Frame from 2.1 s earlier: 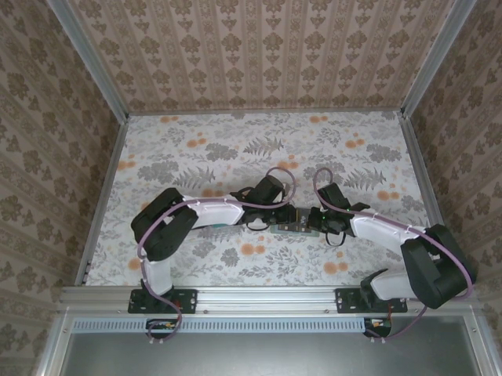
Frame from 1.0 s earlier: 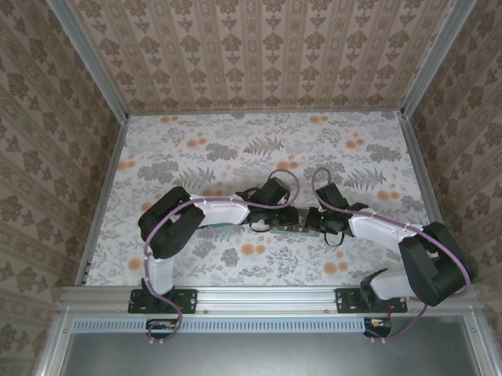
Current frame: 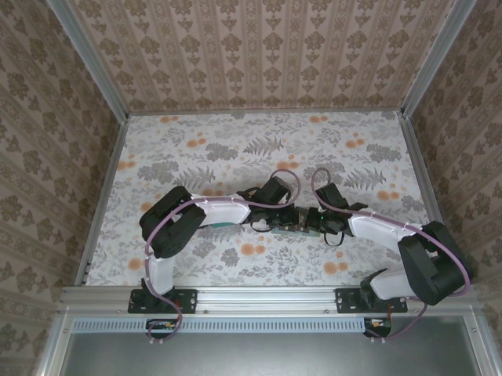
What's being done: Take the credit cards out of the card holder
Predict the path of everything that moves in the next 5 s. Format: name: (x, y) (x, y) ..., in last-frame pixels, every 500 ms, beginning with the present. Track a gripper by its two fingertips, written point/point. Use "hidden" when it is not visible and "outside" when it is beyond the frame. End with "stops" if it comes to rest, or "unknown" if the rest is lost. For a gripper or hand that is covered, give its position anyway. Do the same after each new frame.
black credit card: (300, 219) (293, 216) (283, 211) hidden hidden hidden hidden hidden hidden hidden hidden
robot's left gripper: (294, 222)/(297, 222) (292, 221)/(292, 221) (280, 214)/(280, 214) (259, 207)/(259, 207) (221, 212)/(221, 212) (189, 228)/(189, 228) (188, 230)/(188, 230) (188, 227)/(188, 227) (187, 227)/(187, 227) (185, 219)/(188, 227) (185, 213)/(188, 226)
robot's right gripper: (310, 224)/(310, 224) (310, 224)/(310, 224) (310, 224)/(310, 224) (301, 206)/(309, 207) (288, 199)/(310, 200) stops

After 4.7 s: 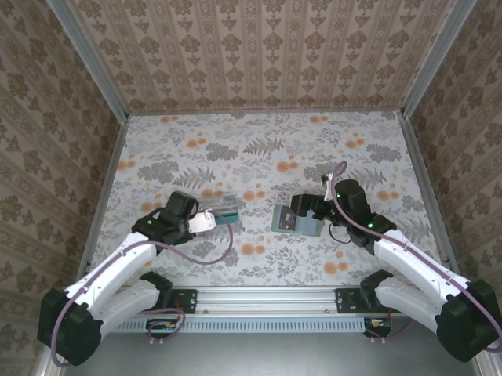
robot's left gripper: (185, 216)/(188, 228) (183, 211)/(186, 224) (181, 203)/(186, 219) (179, 189)/(197, 214) (198, 180)/(224, 191) (253, 202)/(255, 202) (274, 215)/(274, 215) (277, 218)/(277, 218) (278, 218)/(278, 218) stops
robot's right gripper: (292, 200)/(313, 201) (292, 201)/(313, 201) (292, 201)/(313, 201) (291, 202)/(312, 203) (296, 209)/(312, 211) (300, 217)/(305, 218) (297, 219)/(300, 220) stops

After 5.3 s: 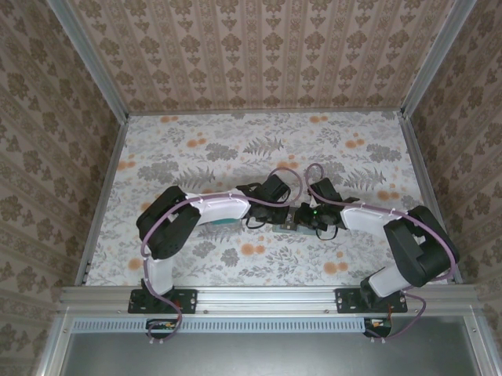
black credit card: (289, 219) (289, 218) (289, 218) (300, 219) (310, 218) (287, 209) (264, 200) (226, 202) (202, 210) hidden hidden
robot's left gripper: (281, 219)/(281, 219) (281, 219)/(281, 219) (280, 218)/(280, 218) (280, 217)/(280, 217) (281, 217)/(281, 217) (258, 181)/(280, 184) (192, 183)/(220, 180) (162, 191)/(191, 187) (145, 200)/(175, 196) (139, 205)/(169, 201) (138, 206)/(168, 202)
robot's right gripper: (295, 221)/(299, 222) (294, 220)/(297, 221) (297, 220)/(297, 220) (308, 220)/(308, 221) (317, 215)/(317, 215) (309, 204)/(309, 204) (270, 196)/(271, 196) (231, 198)/(231, 198) (205, 211)/(205, 211) (193, 218)/(193, 218) (193, 221)/(193, 220)

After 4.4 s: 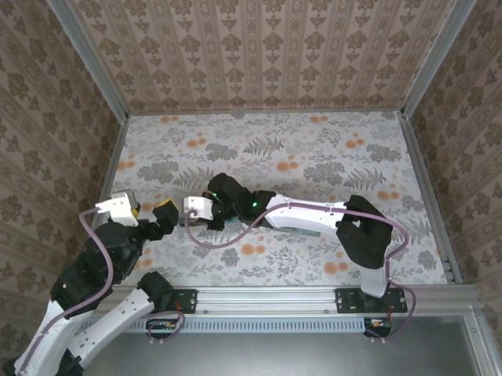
robot's left gripper: (140, 204)/(170, 200) (138, 206)/(168, 202) (138, 206)/(168, 202) (137, 206)/(168, 202) (137, 206)/(168, 202) (137, 206)/(168, 202) (137, 206)/(168, 202) (138, 206)/(168, 202) (161, 201)/(191, 200) (209, 196)/(231, 196) (257, 205)/(267, 206)
robot's right gripper: (193, 217)/(193, 217) (193, 221)/(193, 220) (194, 219)/(194, 219) (194, 217)/(194, 217) (193, 214)/(193, 213) (194, 215)/(194, 215) (195, 217)/(195, 214) (194, 214)/(195, 208) (228, 192)/(235, 185) (303, 196)/(311, 196) (315, 217)/(324, 219)

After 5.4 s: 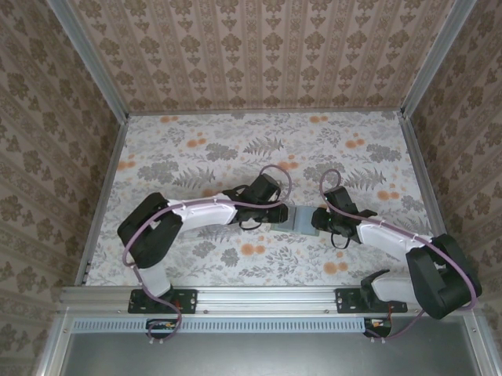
robot's left gripper: (279, 216)/(285, 216) (280, 218)/(284, 218) (277, 220)/(283, 220) (275, 218)/(282, 219) (275, 220)/(282, 220) (284, 220)/(292, 220) (295, 218)/(303, 218) (302, 217)/(310, 218) (277, 208)/(277, 208) (275, 216)/(275, 216) (277, 216)/(277, 216)
robot's right gripper: (315, 220)/(322, 222) (315, 220)/(321, 222) (315, 220)/(321, 222) (314, 220)/(320, 222) (314, 220)/(320, 222) (314, 220)/(320, 222) (314, 220)/(321, 221) (317, 214)/(324, 216) (302, 217)/(306, 218) (293, 218)/(295, 219) (293, 219)/(295, 220)

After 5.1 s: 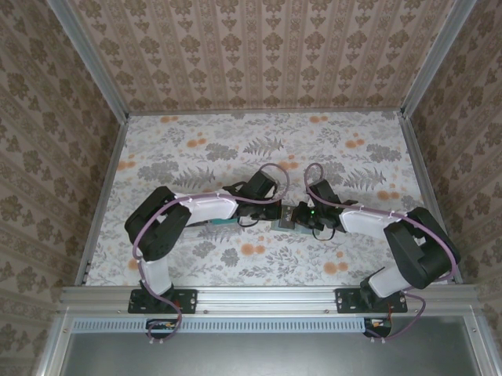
black credit card: (286, 218) (286, 218) (286, 217) (286, 216) (293, 215) (293, 217) (293, 217) (293, 216) (298, 214) (311, 207) (285, 199)
robot's left gripper: (279, 215)/(279, 215) (277, 217)/(277, 217) (277, 217)/(277, 217) (277, 216)/(277, 216) (277, 216)/(277, 216) (278, 218)/(281, 218) (282, 220)/(282, 220) (283, 220)/(283, 220) (282, 219)/(282, 219) (278, 215)/(282, 215) (228, 183)/(255, 184)
robot's right gripper: (293, 219)/(296, 220) (294, 220)/(297, 221) (293, 218)/(295, 220) (293, 219)/(294, 219) (302, 217)/(302, 217) (301, 219)/(301, 219) (300, 218)/(302, 219) (297, 218)/(301, 220) (305, 215)/(305, 215) (321, 211)/(322, 211) (291, 197)/(291, 197)

